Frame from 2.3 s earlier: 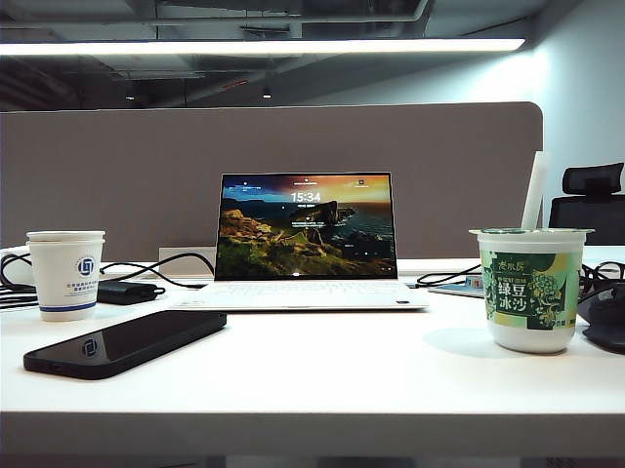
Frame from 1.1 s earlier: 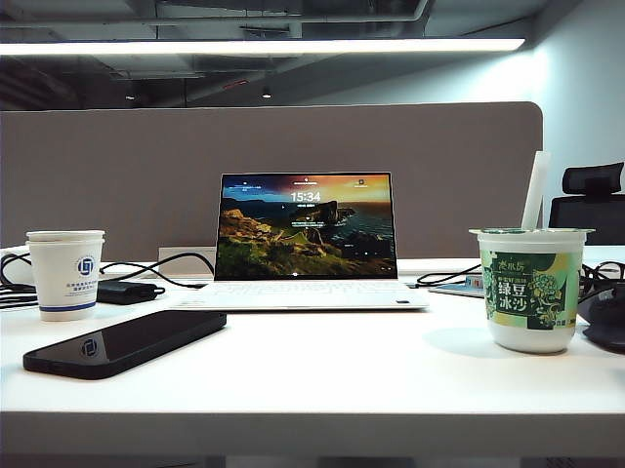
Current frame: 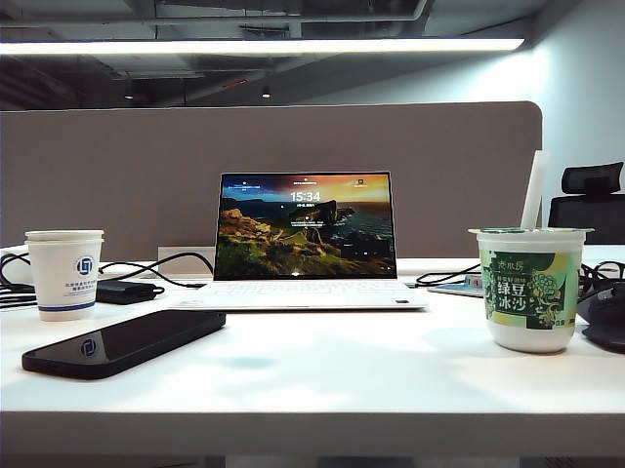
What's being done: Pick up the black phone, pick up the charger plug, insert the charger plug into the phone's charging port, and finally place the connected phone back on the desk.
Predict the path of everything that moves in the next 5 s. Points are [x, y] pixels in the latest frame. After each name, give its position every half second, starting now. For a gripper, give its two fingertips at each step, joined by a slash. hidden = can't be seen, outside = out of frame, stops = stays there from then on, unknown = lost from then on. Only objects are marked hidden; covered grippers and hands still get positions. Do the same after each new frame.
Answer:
black phone: [127, 343] [127, 343] [127, 343] [127, 343] [127, 343] [147, 345] [168, 338] [170, 329] [165, 334] [172, 324] [196, 305]
robot's left gripper: outside [83, 19]/[85, 17] [92, 204]/[94, 202] [104, 306]/[120, 295] [91, 330]/[132, 305] [115, 343]/[153, 307] [163, 344]/[199, 301] [174, 331]/[204, 288] [173, 343]/[204, 303] [200, 325]/[204, 320] [204, 314]/[208, 310]
robot's right gripper: outside outside [216, 137]/[219, 138] [190, 257]/[193, 257] [204, 326]/[207, 326] [220, 332]/[222, 332] [223, 339]/[225, 339] [223, 340]/[225, 340] [224, 343]/[226, 343] [227, 347]/[230, 347] [236, 245]/[239, 245]

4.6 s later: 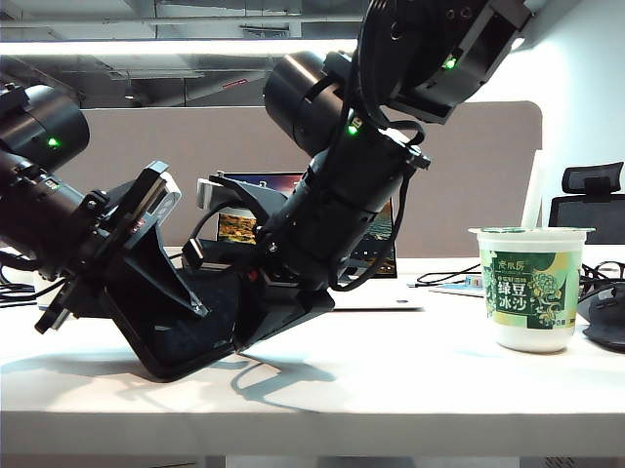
black phone: [174, 321] [198, 278] [199, 149] [200, 20] [195, 12] [199, 6] [206, 3] hidden hidden hidden hidden
robot's left gripper: [200, 326]/[204, 321] [206, 287]/[210, 283] [219, 123]/[221, 118] [217, 10]/[218, 6] outside outside outside outside outside outside outside
robot's right gripper: [228, 349]/[230, 349] [244, 192]/[246, 193] [313, 38]/[315, 40] outside outside outside outside outside outside outside outside

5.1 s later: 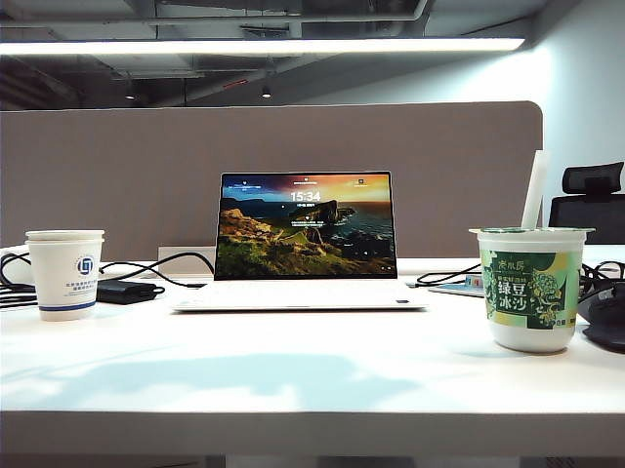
black phone: hidden hidden hidden hidden hidden hidden hidden hidden [257, 35] [286, 91] [267, 109]
robot's left gripper: outside outside outside outside outside outside outside outside outside [259, 64]/[261, 62] [248, 81]/[249, 80]
robot's right gripper: outside outside outside outside outside outside outside outside outside outside [326, 38]/[336, 51]

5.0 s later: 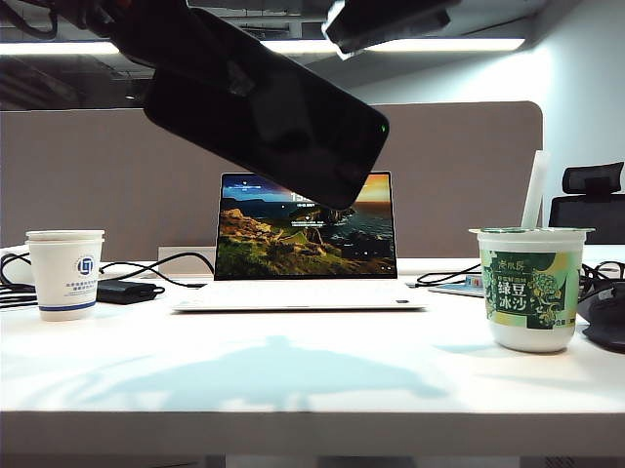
black phone: [267, 109] [261, 122] [264, 121] [268, 126] [295, 93] [322, 29] hidden hidden hidden hidden hidden
robot's left gripper: [248, 81]/[249, 80] [242, 90]/[243, 90] [243, 90]/[243, 90] [246, 82]/[247, 82] [260, 39]/[274, 31] outside outside outside outside outside outside
robot's right gripper: [325, 39]/[336, 52] [295, 122]/[304, 124] [279, 151]/[284, 150] [283, 155]/[284, 155] [295, 111]/[296, 111] outside outside outside outside outside outside

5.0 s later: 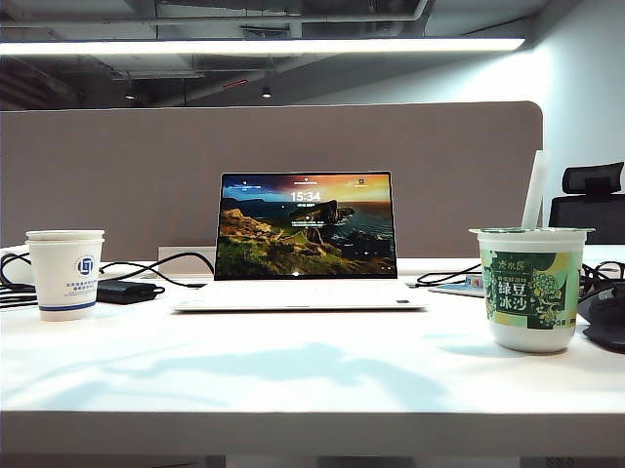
black phone: hidden hidden hidden hidden [240, 41] [229, 59] stops
robot's right gripper: outside outside outside outside outside outside [464, 9]/[466, 9] outside outside outside outside

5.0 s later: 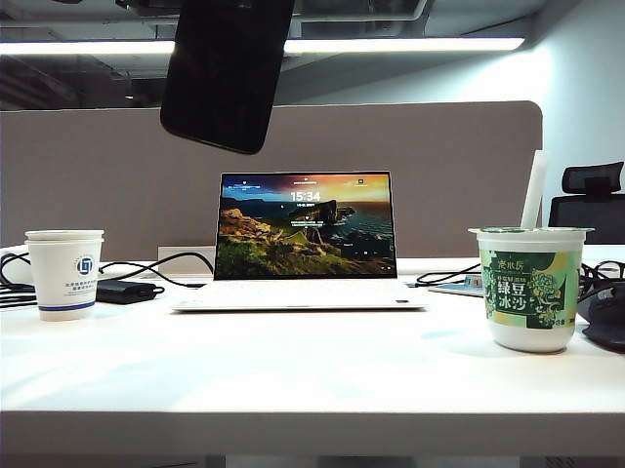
charger plug with black cable: hidden hidden hidden hidden hidden [536, 157] [466, 161] [423, 210] [379, 260] [384, 317] [371, 358]
robot's right gripper: outside outside outside outside outside [617, 56]/[619, 58] [478, 14]/[480, 17] [388, 33]/[390, 36] [362, 115]/[364, 117] [371, 180]/[373, 182] [347, 243]/[350, 244]

